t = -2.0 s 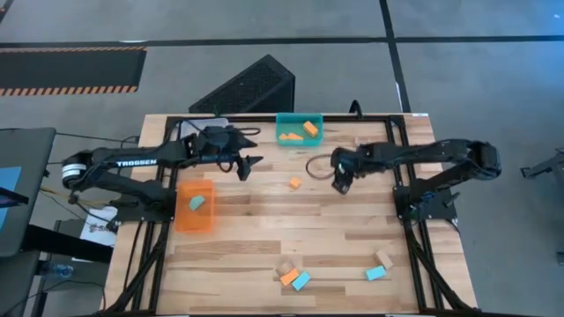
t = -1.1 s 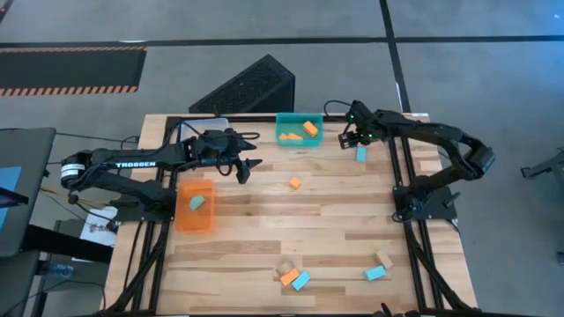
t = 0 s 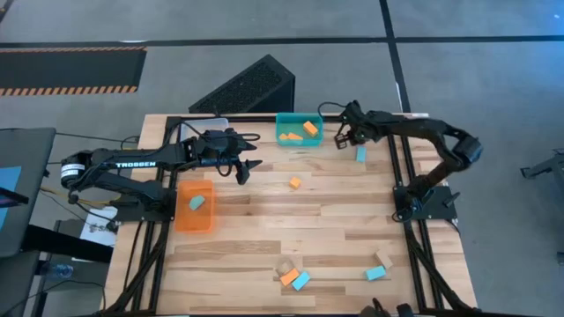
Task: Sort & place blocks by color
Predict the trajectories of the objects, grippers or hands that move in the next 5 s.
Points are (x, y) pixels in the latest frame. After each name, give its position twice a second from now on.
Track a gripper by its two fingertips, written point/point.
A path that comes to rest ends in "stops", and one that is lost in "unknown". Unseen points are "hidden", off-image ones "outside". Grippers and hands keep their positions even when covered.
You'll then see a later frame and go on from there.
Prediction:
wooden block: hidden (316, 157) (289, 179) (282, 190) (281, 187) (280, 188) (281, 187) (282, 182) (282, 182) hidden hidden
robot's left gripper: (256, 149)/(261, 161) (262, 157)/(265, 166) (276, 175)/(275, 180) (284, 182)/(282, 185) (283, 184)/(283, 186) (283, 178)/(285, 180) (286, 178)/(288, 180) (287, 179)/(288, 181) (288, 178)/(288, 179) (272, 158)/(273, 159) (212, 125)/(217, 127)
robot's right gripper: (351, 139)/(353, 138) (314, 148)/(315, 146) (288, 192)/(288, 189) (285, 199)/(284, 197) (284, 192)/(283, 190) (284, 197)/(283, 195) (284, 194)/(284, 192) (285, 191)/(285, 189) (286, 194)/(284, 186) (308, 197)/(306, 182) (309, 188)/(308, 173)

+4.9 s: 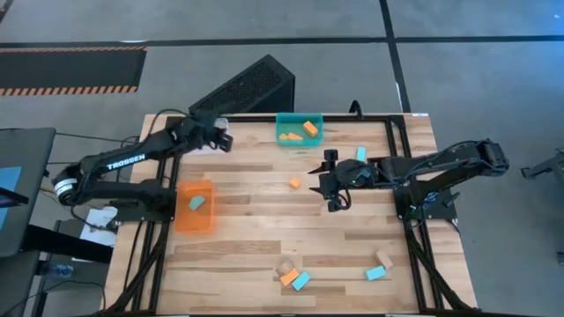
blue rectangular block: (300, 281) (300, 281) (300, 281) (300, 281) (300, 281) (300, 281) (300, 281) (300, 281) (300, 281) (300, 281) (293, 259)
robot's left gripper: (220, 127)/(225, 129) (201, 126)/(209, 130) (209, 127)/(219, 133) (251, 146)/(256, 156) (263, 186)/(263, 200) (264, 205)/(261, 220) (262, 211)/(258, 226) (259, 223)/(253, 238) stops
robot's right gripper: (309, 188)/(309, 173) (308, 188)/(307, 174) (308, 188)/(307, 174) (306, 189)/(308, 175) (309, 216)/(310, 202) (296, 258)/(291, 243) (287, 281)/(281, 268) (303, 291)/(297, 279) (307, 288)/(301, 274) (308, 289)/(301, 275) (309, 283)/(306, 276)

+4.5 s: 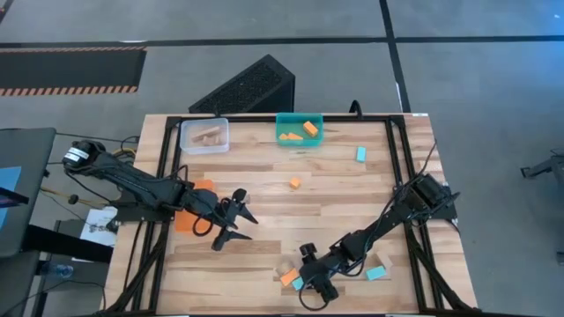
blue rectangular block: (300, 281) (293, 259) (285, 236) (278, 214) (275, 210) (271, 207) (270, 204) hidden hidden (196, 212) (196, 212)
robot's left gripper: (257, 224)/(252, 238) (256, 223)/(252, 236) (264, 219)/(264, 226) (269, 211)/(272, 218) (270, 206)/(273, 212) (271, 206)/(272, 208) (254, 195)/(255, 196) (196, 197)/(196, 197) (193, 197)/(199, 205) (237, 186)/(240, 199) (244, 172)/(246, 185)
robot's right gripper: (308, 289)/(301, 275) (309, 283)/(306, 276) (290, 234)/(288, 226) (282, 218)/(282, 211) (278, 207)/(277, 200) (275, 209)/(275, 201) (279, 223)/(278, 207) (286, 223)/(286, 207) (283, 216)/(283, 200) (293, 208)/(293, 193) (335, 231)/(341, 218)

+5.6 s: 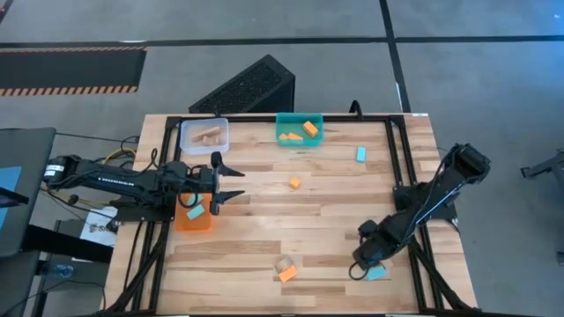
wooden block: (383, 259) (383, 259) hidden hidden (287, 187) (283, 163) (277, 163) (270, 162) (266, 162) hidden hidden
robot's left gripper: (245, 175)/(245, 190) (245, 177)/(245, 191) (244, 169)/(246, 182) (245, 172)/(245, 185) (251, 178)/(251, 187) (258, 166)/(258, 179) (268, 166)/(267, 178) (268, 166)/(268, 173) (253, 143)/(255, 148) (207, 129)/(211, 131) (203, 128)/(213, 133)
robot's right gripper: (374, 261)/(386, 253) (375, 261)/(387, 253) (360, 246)/(363, 241) (305, 216)/(307, 209) (283, 192)/(282, 184) (279, 171)/(279, 163) (264, 172)/(263, 165) (263, 173)/(262, 165) (271, 166)/(270, 151) (280, 160)/(281, 146) (283, 159)/(287, 146)

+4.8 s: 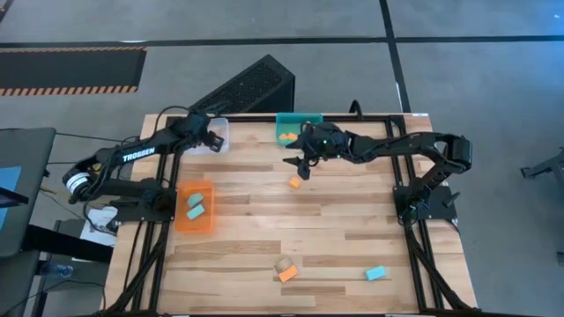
orange cube: (295, 183) (295, 183) hidden hidden hidden hidden hidden hidden hidden hidden (308, 140)
robot's left gripper: (203, 129)/(212, 134) (213, 130)/(223, 136) (246, 148)/(249, 158) (251, 155)/(252, 166) stops
robot's right gripper: (283, 160)/(286, 147) (287, 164)/(291, 152) (295, 174)/(302, 162) (290, 181)/(297, 170) (290, 185)/(296, 175) (288, 156)/(291, 151) (298, 123)/(302, 120) (305, 132)/(311, 127) (304, 134)/(313, 125) (335, 144)/(346, 137) (307, 208)/(307, 195)

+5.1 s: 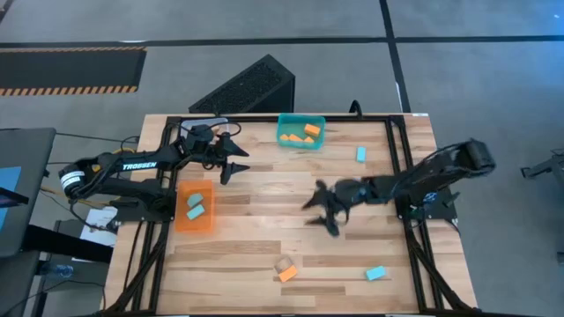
round wooden block: (283, 264) (283, 264) (283, 264) (281, 263) (285, 228) (291, 138) (295, 126) stops
robot's right gripper: (304, 224)/(301, 209) (287, 264)/(280, 249) (284, 274)/(278, 259) (282, 267)/(278, 258) (285, 231)/(283, 224) (290, 143)/(292, 137) (289, 128)/(292, 123) (289, 124)/(296, 116) (317, 133)/(326, 125) (349, 150)/(363, 150) (355, 159)/(368, 159)

